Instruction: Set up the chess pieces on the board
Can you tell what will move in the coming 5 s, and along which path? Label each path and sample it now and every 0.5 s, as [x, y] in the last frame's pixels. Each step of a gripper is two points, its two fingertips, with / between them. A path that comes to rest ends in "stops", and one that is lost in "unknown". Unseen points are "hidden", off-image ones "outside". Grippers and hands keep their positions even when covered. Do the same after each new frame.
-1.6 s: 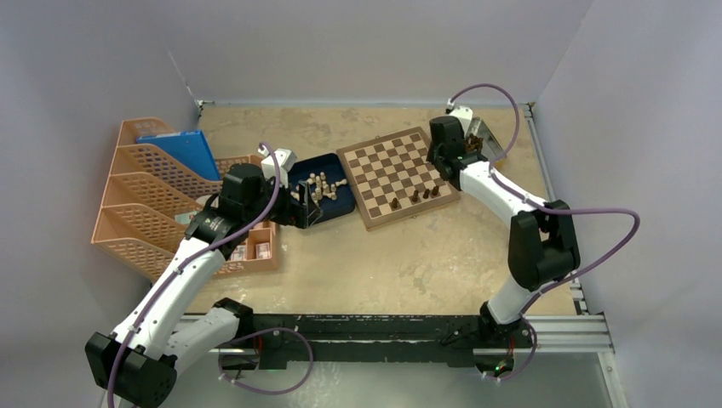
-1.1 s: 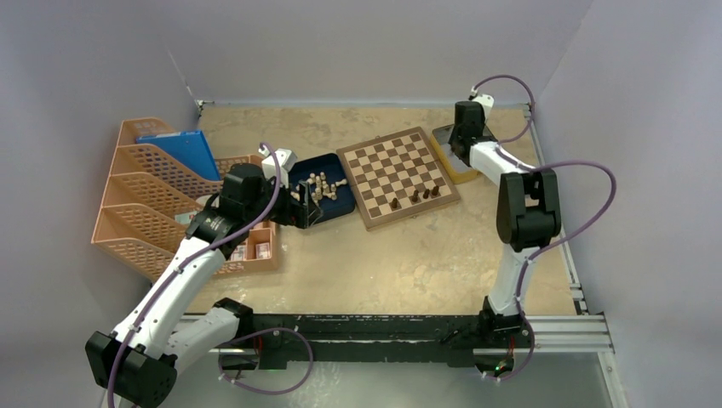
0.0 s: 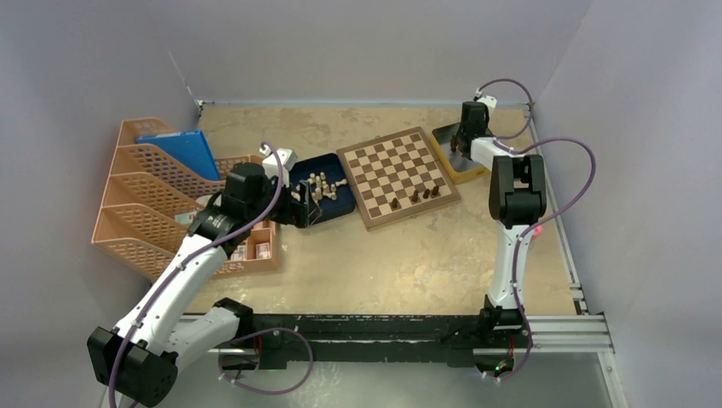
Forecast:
robot's right gripper: [465, 135]/[471, 137] [468, 138]/[471, 139] [476, 122]/[479, 123] [464, 134]/[467, 136] [446, 160]/[450, 161] [444, 168]/[448, 169] [443, 169]/[447, 170] [443, 169]/[447, 170] [439, 174]/[444, 175] stops

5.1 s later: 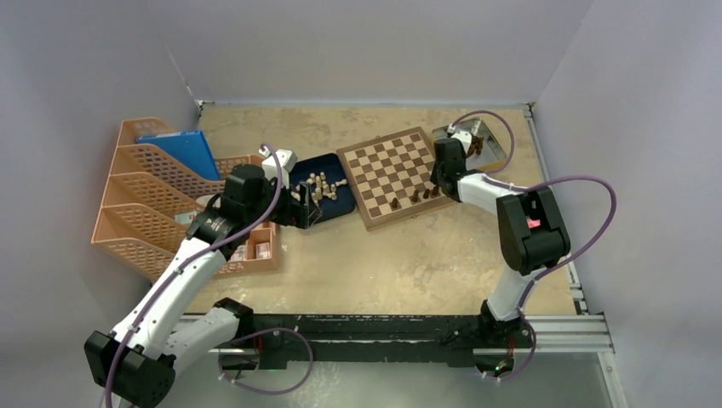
robot's right gripper: [438, 175]/[442, 176] [440, 177]/[443, 177] [439, 178]/[444, 179] [440, 178]/[443, 179] [440, 178]/[443, 179] [438, 175]/[444, 176] [437, 172]/[445, 174] [439, 155]/[451, 158] [462, 138]/[472, 142] [471, 132]/[479, 135] [456, 134]/[464, 135]

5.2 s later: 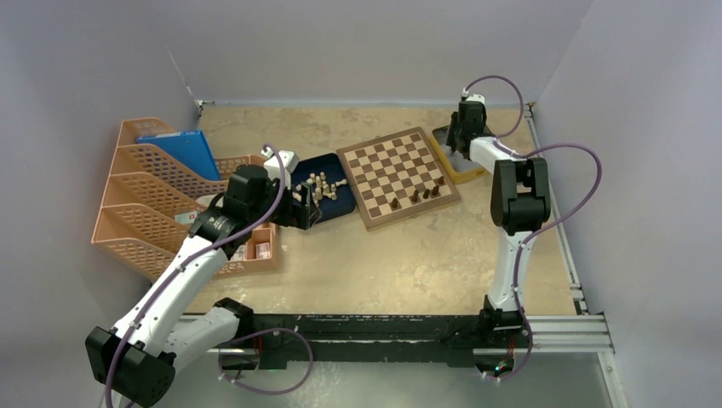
robot's right gripper: [453, 139]/[460, 140] [455, 142]/[458, 142] [460, 129]/[463, 130] [444, 147]/[448, 148] [453, 174]/[456, 175] [448, 180]/[451, 181] stops

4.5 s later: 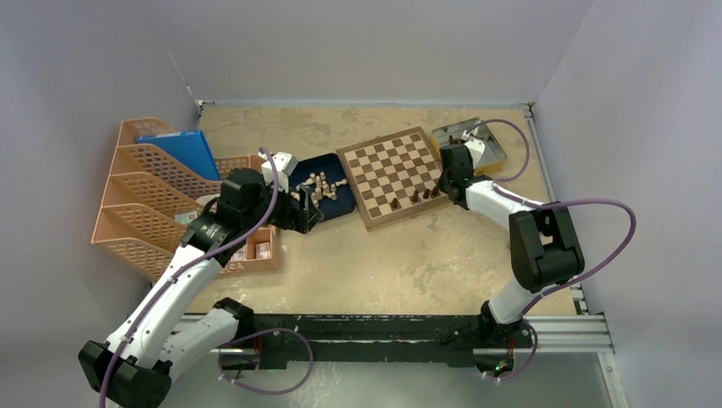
robot's right gripper: [446, 182]/[451, 184] [445, 182]/[450, 184] [445, 169]/[453, 172] [458, 137]/[465, 139] [455, 139]/[461, 140] [451, 137]/[456, 138] [453, 136]/[457, 137] [452, 138]/[457, 138] [454, 138]/[456, 139] [459, 135]/[461, 135] [436, 131]/[438, 132]

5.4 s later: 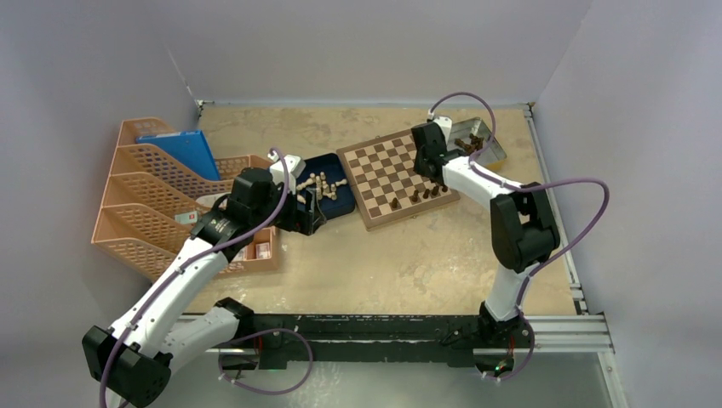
robot's right gripper: [425, 166]/[427, 166] [428, 171]/[430, 172] [429, 172]/[432, 173] [431, 175]/[434, 175] [430, 175]/[435, 175] [431, 174]/[436, 175] [445, 139]/[450, 140] [461, 142]/[466, 144] [462, 133]/[468, 134] [475, 137]/[484, 139] [477, 141]/[486, 144]

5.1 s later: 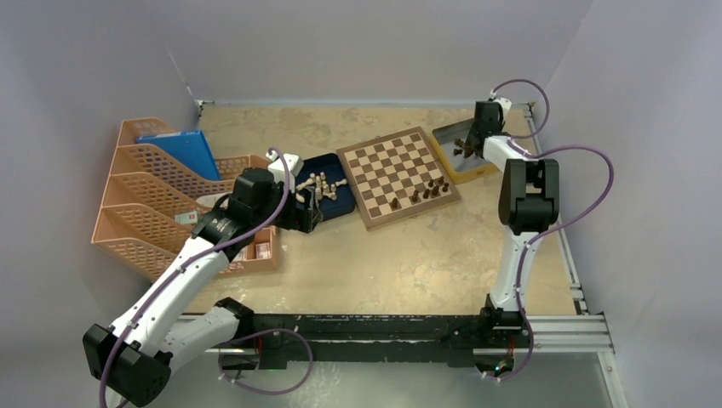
robot's left gripper: [294, 208]/[321, 216] [293, 207]/[321, 216] [293, 207]/[321, 216] [292, 207]/[320, 215] [292, 207]/[320, 215] [292, 206]/[320, 215] [291, 206]/[319, 214] [290, 205]/[318, 214] [290, 205]/[318, 214] [285, 203]/[314, 210] [279, 200]/[309, 207]
robot's right gripper: [477, 141]/[487, 144] [480, 141]/[489, 144] [479, 143]/[486, 145] [480, 144]/[484, 145] [482, 144]/[484, 145] [479, 147]/[485, 149] [481, 148]/[484, 149] [466, 127]/[469, 127] [419, 147]/[423, 147] [378, 183]/[381, 183] [373, 203]/[376, 202]

